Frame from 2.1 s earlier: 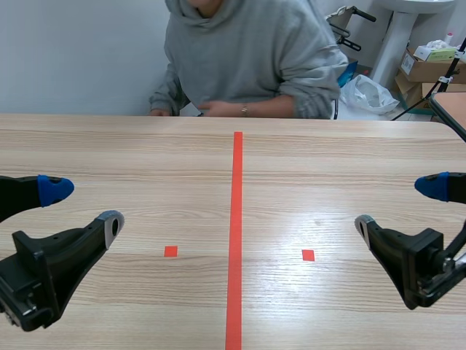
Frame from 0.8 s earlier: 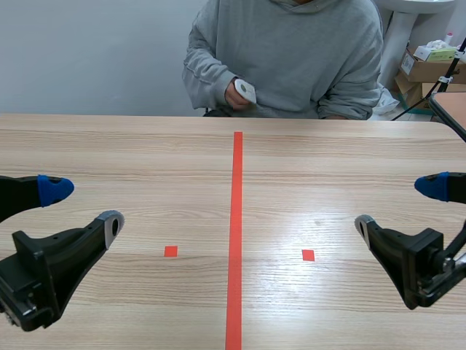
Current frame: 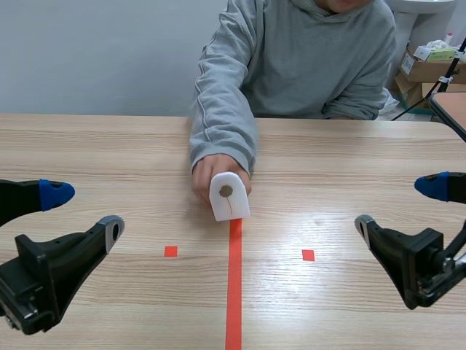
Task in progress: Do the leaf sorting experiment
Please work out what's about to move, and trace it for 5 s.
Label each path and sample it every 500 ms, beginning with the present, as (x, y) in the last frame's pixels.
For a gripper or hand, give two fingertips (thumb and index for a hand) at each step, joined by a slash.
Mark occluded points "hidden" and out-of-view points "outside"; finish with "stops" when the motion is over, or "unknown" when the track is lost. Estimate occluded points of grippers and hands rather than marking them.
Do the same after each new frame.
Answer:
white round-leaf plaque with yellow block: (229, 197) (235, 211) stops
hand on the left: (247, 195)/(221, 206) (257, 193)/(222, 187) (159, 133)/(145, 132) outside outside outside outside outside outside outside outside
hand on the right: outside outside (188, 56)/(186, 63) (188, 87)/(184, 95) outside outside outside outside outside outside outside
robot's left gripper: (74, 193)/(116, 217) (74, 193)/(116, 217) (74, 193)/(116, 217) (74, 193)/(116, 217) (74, 193)/(116, 217) (76, 197)/(117, 221) (128, 193)/(157, 220) (194, 190)/(218, 212) (229, 191)/(253, 214) (231, 196)/(254, 221) (241, 205)/(245, 210)

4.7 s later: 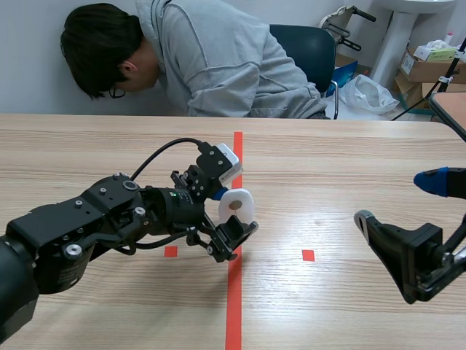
white round-leaf plaque with yellow block: (237, 209) (237, 211) (177, 189) (116, 167) (67, 151) (65, 161) (63, 171) hidden hidden hidden hidden
robot's left gripper: (232, 196)/(254, 220) (243, 207)/(243, 208) (234, 195)/(235, 195) (104, 138)/(104, 138) (66, 143)/(66, 143) (66, 164)/(67, 164) (42, 172)/(90, 176) (9, 135)/(66, 157) (96, 204)/(145, 254) (131, 210)/(188, 279) (111, 183)/(171, 236)

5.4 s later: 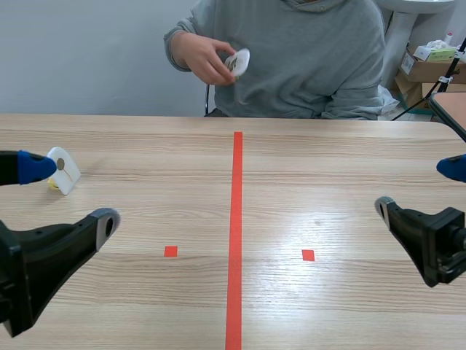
white leafy-sprig plaque with green block: (237, 64) (228, 187) (234, 199) stops
hand on the left: (235, 53)/(234, 79) (250, 184)/(213, 206) (256, 198)/(215, 210) (263, 125)/(251, 128) outside outside outside outside outside outside outside
robot's left gripper: (54, 170)/(112, 210) (18, 215)/(70, 243) (24, 216)/(73, 246) (24, 218)/(73, 248) (24, 218)/(73, 248) (24, 218)/(73, 248) (24, 219)/(73, 249) (32, 228)/(83, 253) stops
robot's right gripper: (377, 195)/(439, 162) (379, 194)/(441, 161) (379, 194)/(441, 161) (379, 194)/(441, 161) (379, 194)/(441, 161) (380, 198)/(441, 166) (382, 191)/(437, 157) (322, 189)/(353, 155) (250, 198)/(272, 164) (218, 211)/(243, 179) (220, 192)/(235, 175)

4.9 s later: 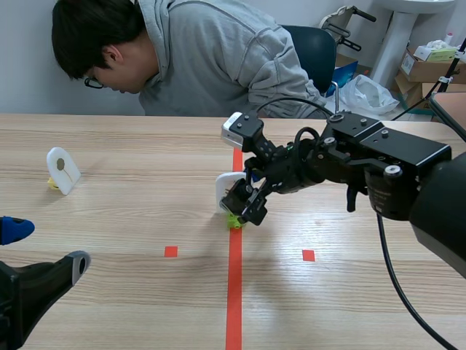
white leafy-sprig plaque with green block: (234, 199) (234, 201) (247, 193) (362, 188) (448, 198) (454, 208) stops
robot's left gripper: (33, 229)/(84, 253) (33, 229)/(84, 253) (33, 229)/(84, 253) (35, 223)/(86, 247) (36, 217)/(87, 241) (36, 218)/(87, 242) (36, 220)/(87, 244) (36, 221)/(87, 245) (47, 206)/(93, 231) (51, 206)/(95, 234) (51, 206)/(95, 231)
robot's right gripper: (220, 197)/(238, 177) (224, 186)/(229, 179) (227, 184)/(229, 181) (369, 158)/(372, 157) outside outside (442, 187)/outside outside (431, 214)/outside (409, 216)/(459, 181) (408, 218)/(457, 183)

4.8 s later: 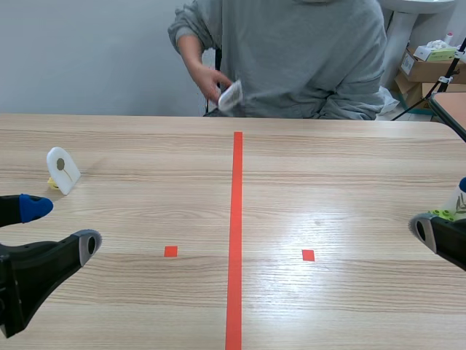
white fern plaque with red block: (230, 96) (235, 172) (238, 218) stops
hand on the left: (233, 86)/(222, 103) (245, 165)/(223, 179) (256, 196)/(227, 202) (263, 171)/(232, 167) outside outside outside outside outside outside (218, 109)/(217, 117)
robot's right gripper: (408, 218)/(457, 183) (408, 218)/(457, 183) (400, 223)/(448, 188) (398, 225)/(445, 190) (398, 225)/(445, 190) (399, 226)/(446, 191) (405, 233)/(453, 201) (351, 226)/(389, 192) (260, 216)/(287, 183) (213, 235)/(240, 201) (217, 230)/(234, 209)

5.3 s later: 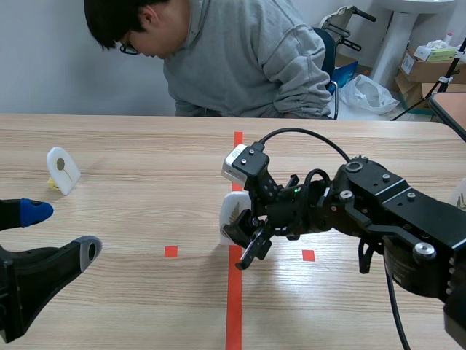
white fern plaque with red block: (237, 218) (241, 218) (245, 217) (311, 204) (418, 194) (434, 209) stops
robot's left gripper: (52, 211)/(96, 238) (52, 211)/(96, 238) (52, 211)/(96, 238) (52, 211)/(96, 237) (52, 211)/(96, 237) (52, 211)/(96, 237) (52, 211)/(96, 237) (52, 211)/(96, 238) (52, 211)/(96, 238) (51, 202)/(95, 228) (52, 203)/(95, 229)
robot's right gripper: (221, 226)/(231, 213) (223, 223)/(229, 216) (225, 221)/(227, 218) (298, 185)/(301, 184) (425, 176)/(429, 176) (434, 197)/(438, 197) (417, 205)/(439, 206) (405, 219)/(452, 217) (399, 183)/(443, 160) (374, 195)/(407, 176) (372, 192)/(404, 173)

